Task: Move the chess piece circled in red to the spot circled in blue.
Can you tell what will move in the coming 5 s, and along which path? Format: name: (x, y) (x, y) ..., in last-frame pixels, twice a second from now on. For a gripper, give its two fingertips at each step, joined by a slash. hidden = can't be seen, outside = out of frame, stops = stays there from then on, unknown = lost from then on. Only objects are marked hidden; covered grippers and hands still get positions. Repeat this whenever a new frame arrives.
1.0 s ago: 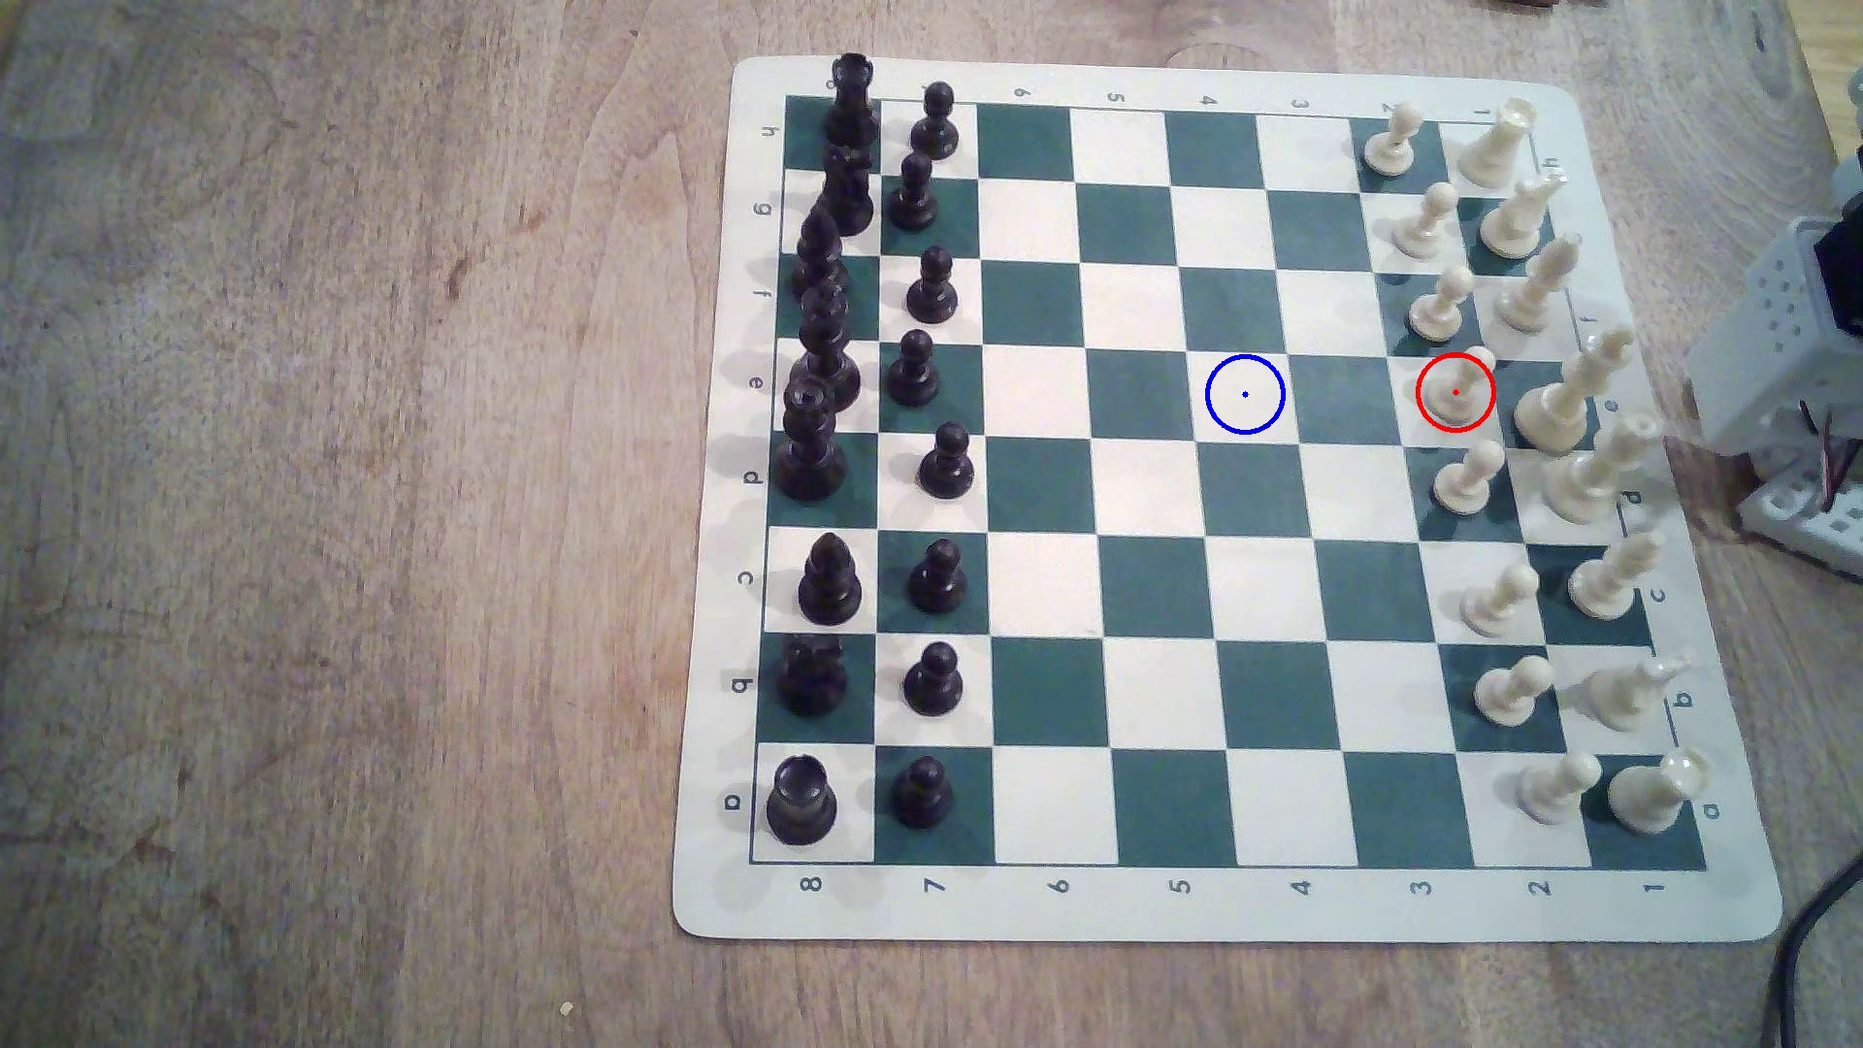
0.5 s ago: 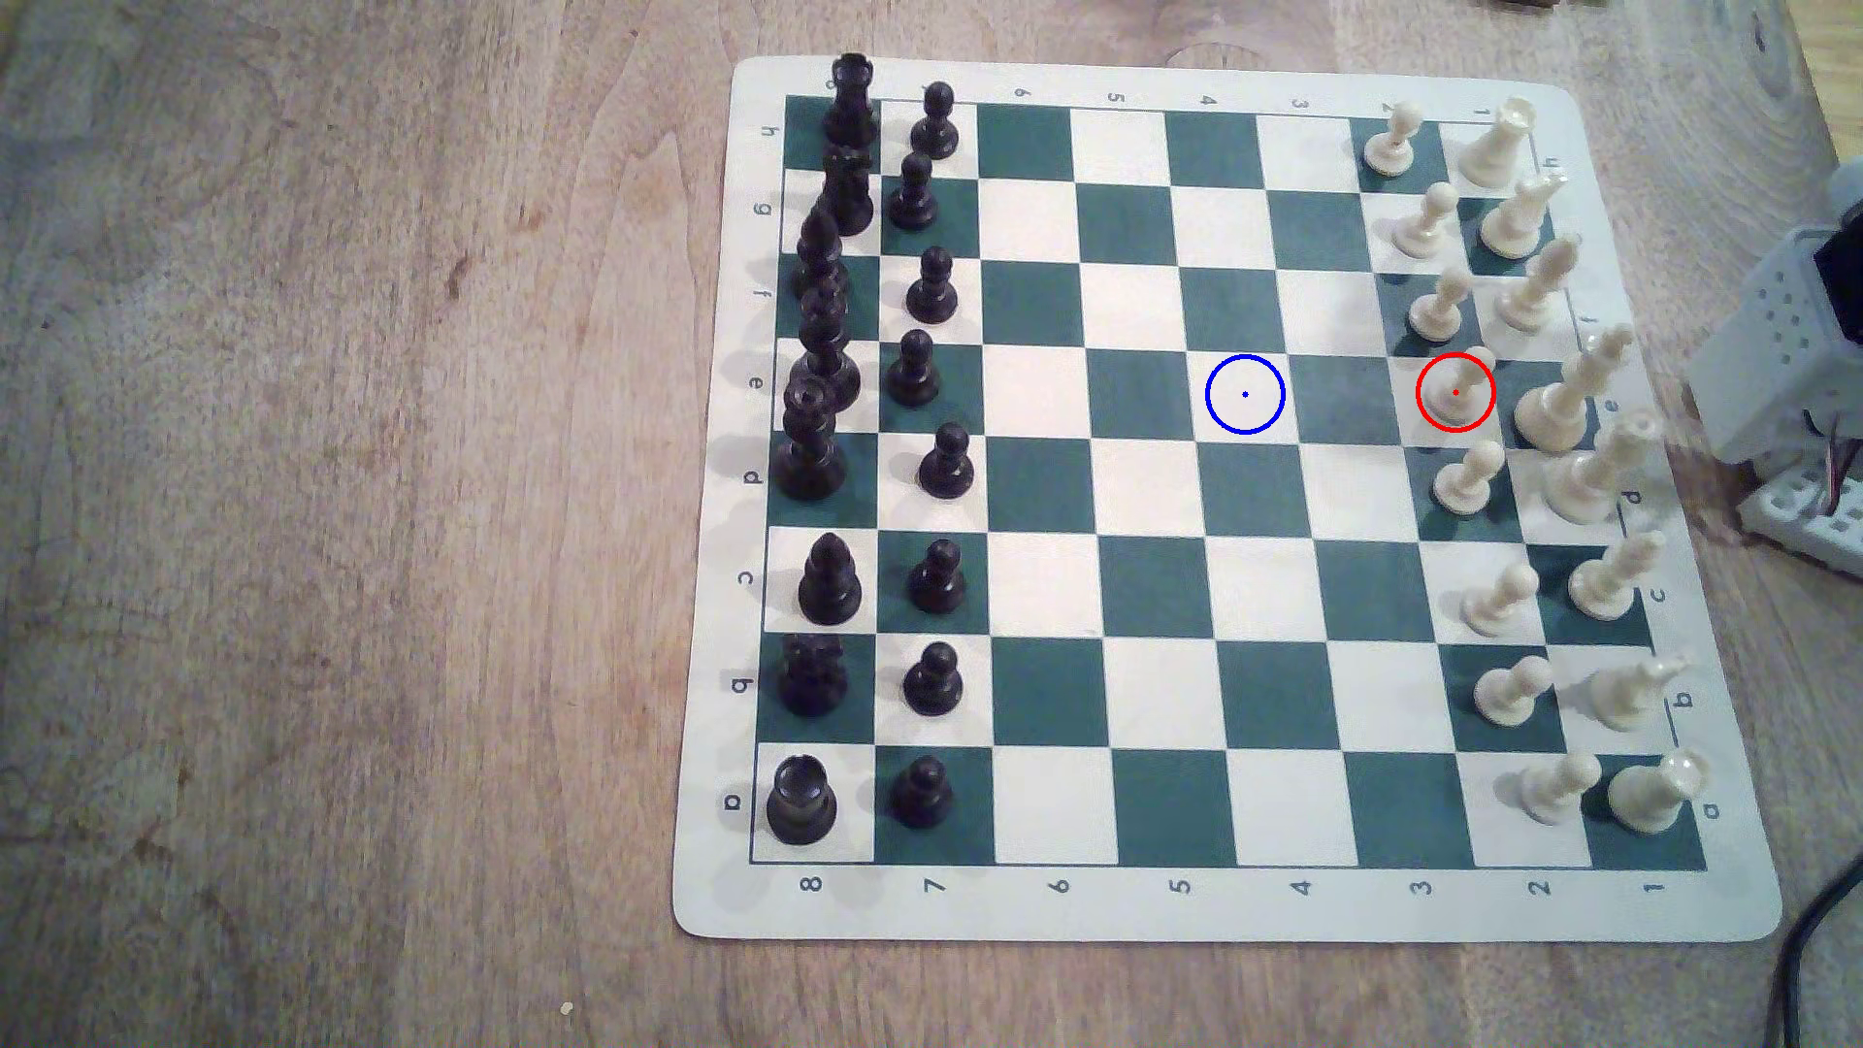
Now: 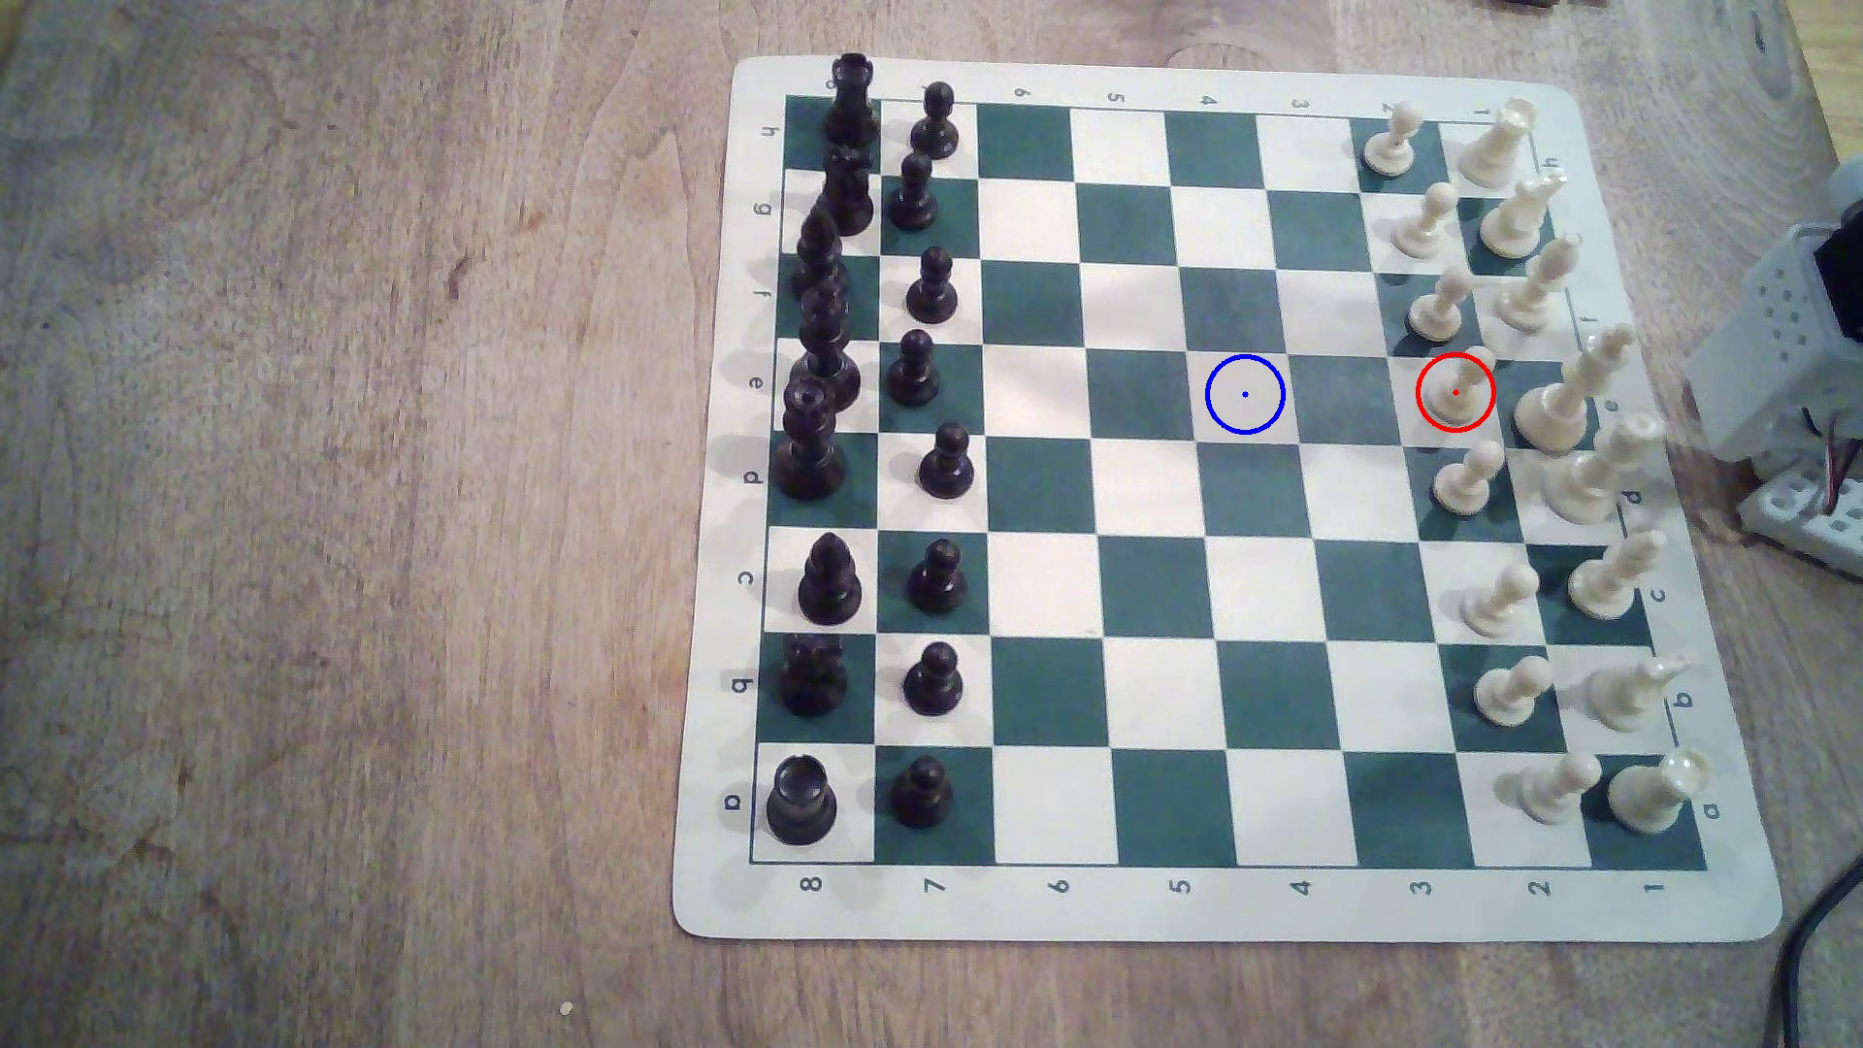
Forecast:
white pawn: (1464, 384) (1464, 384) (1464, 384) (1464, 384) (1464, 384) (1464, 384) (1464, 384) (1464, 384) (1468, 374) (1476, 332) (1374, 330)
gripper: outside (1498, 75)/(1498, 74) (1549, 297)/(1550, 278) (1517, 363)/(1523, 322) (1486, 373)/(1494, 337) (1449, 396)/(1459, 359) (1439, 394)/(1448, 364) (1445, 402)/(1453, 372) (1448, 401)/(1450, 388) (1473, 318)/(1477, 305) (1377, 308)/(1379, 295)

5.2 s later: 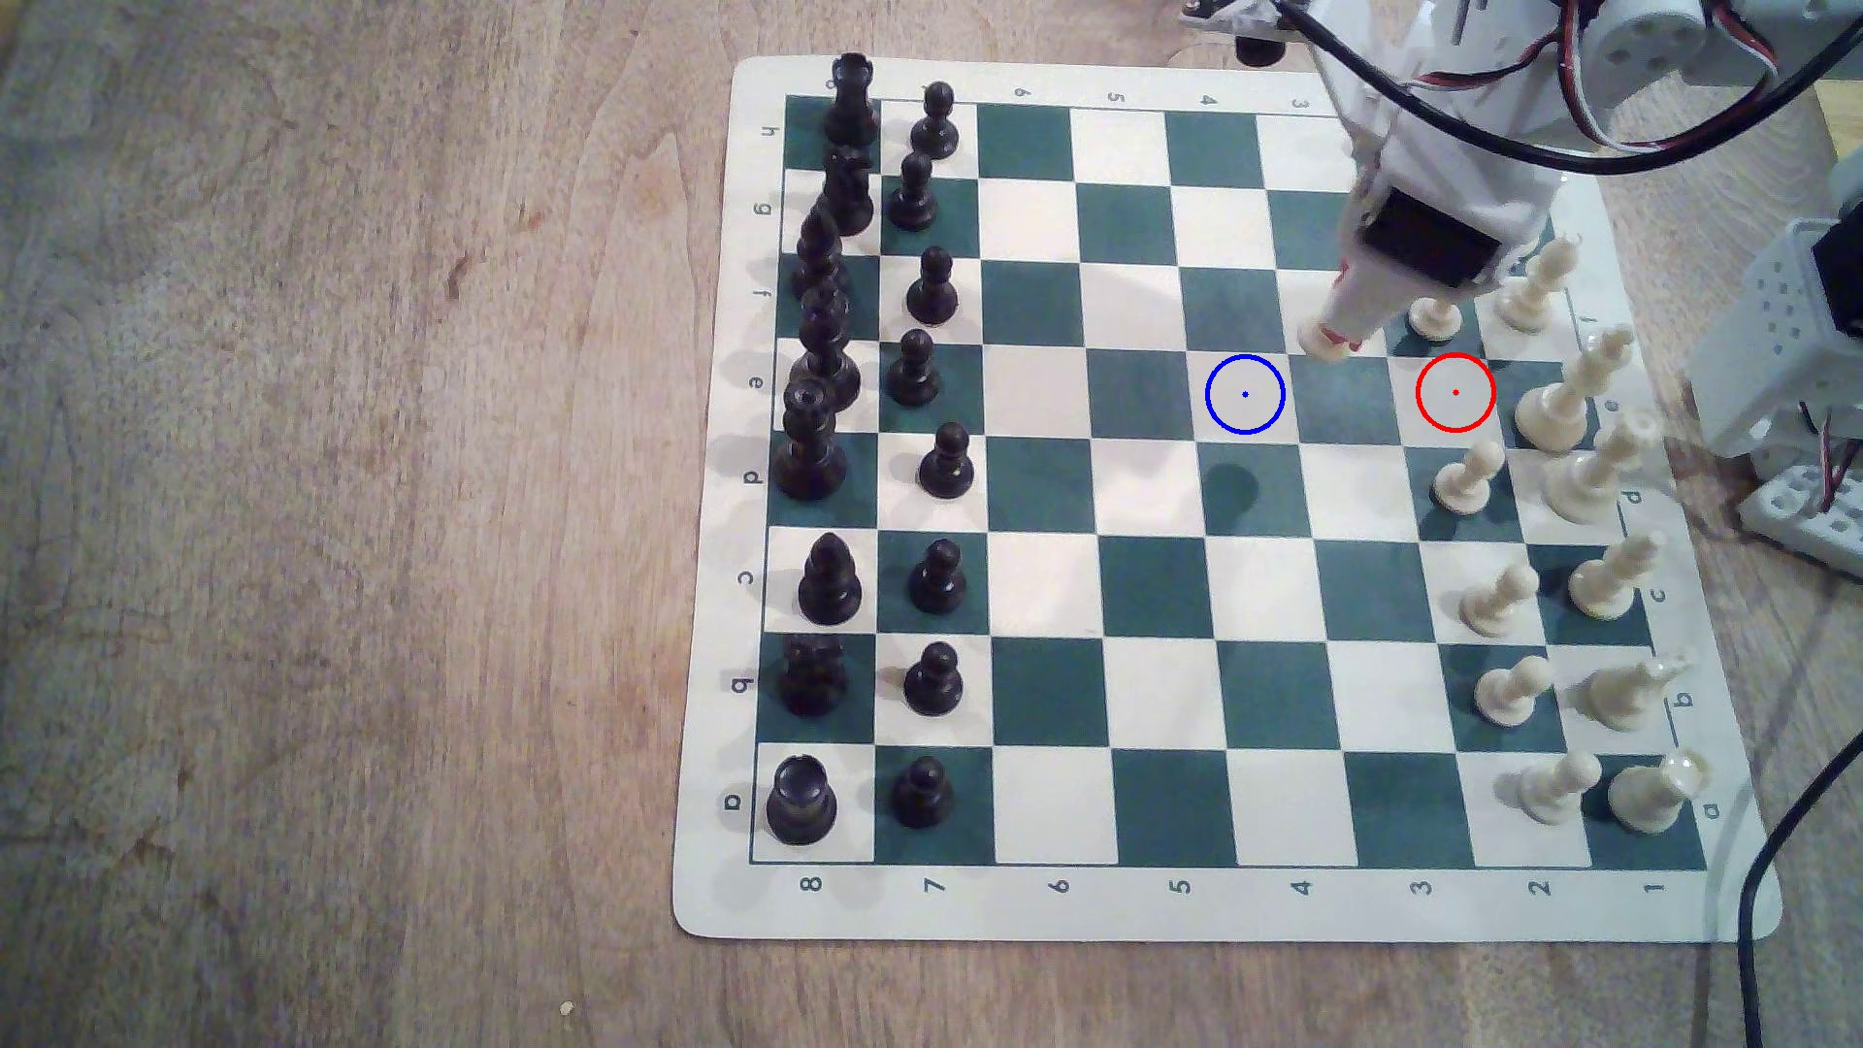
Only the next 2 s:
white pawn: (1333, 329) (1266, 363) (1249, 386) stops
gripper: (1329, 341)/(1331, 327) (1245, 388)/(1248, 375) (1233, 397)/(1236, 383) (1242, 412)/(1247, 389) (1331, 406)/(1336, 347)

